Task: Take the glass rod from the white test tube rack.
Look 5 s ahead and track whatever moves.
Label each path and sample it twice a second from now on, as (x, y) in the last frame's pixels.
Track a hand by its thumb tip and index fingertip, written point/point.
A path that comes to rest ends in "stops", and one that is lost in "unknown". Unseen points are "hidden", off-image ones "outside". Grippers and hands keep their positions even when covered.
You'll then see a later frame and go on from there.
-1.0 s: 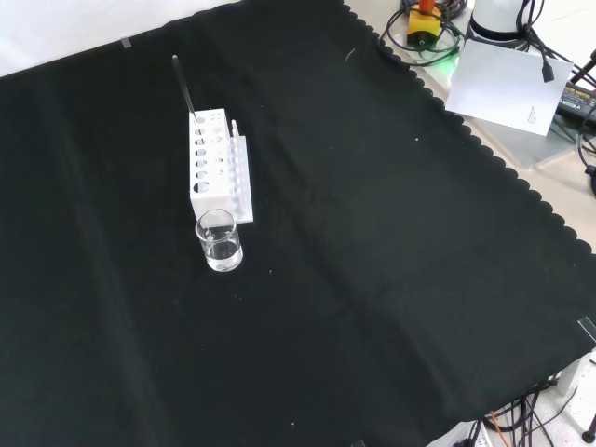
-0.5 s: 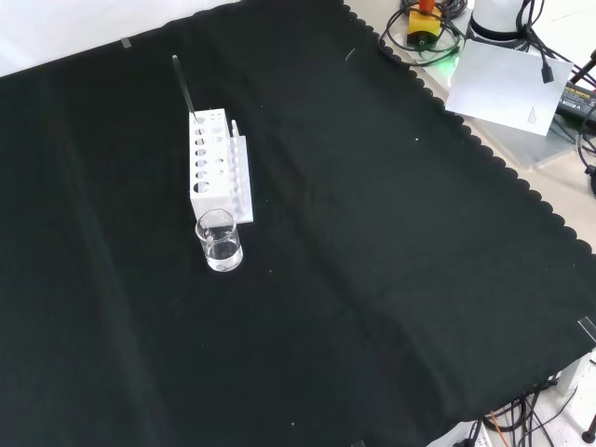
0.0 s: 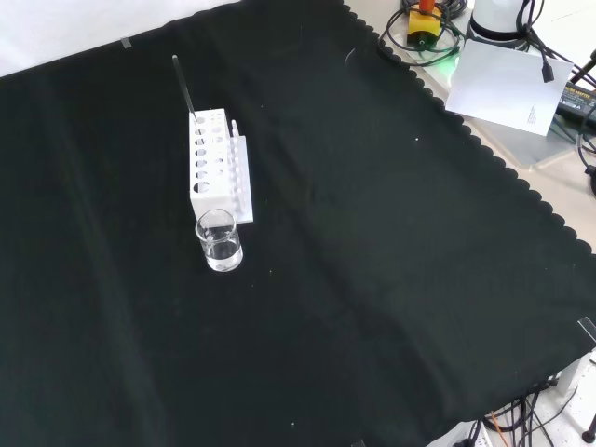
white robot hand: outside outside outside outside outside outside (172, 9)/(105, 0) (177, 25)/(116, 20) (186, 45)/(131, 47) (190, 57)/(137, 58) (191, 66)/(144, 70)

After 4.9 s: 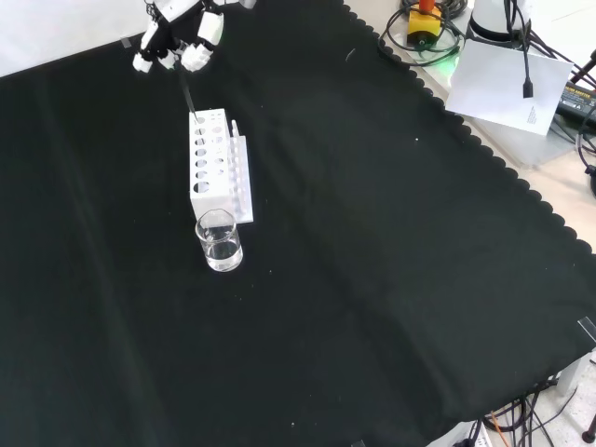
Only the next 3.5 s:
glass rod: (191, 104) (193, 104) (192, 104) (192, 104) (193, 104) (191, 104) (186, 86) (179, 58)
white robot hand: (191, 64)/(142, 67) (189, 75)/(152, 80) (190, 68)/(149, 71) (192, 65)/(153, 67) (191, 70)/(170, 69) (188, 69)/(172, 70) (184, 44)/(166, 45) (182, 9)/(165, 8)

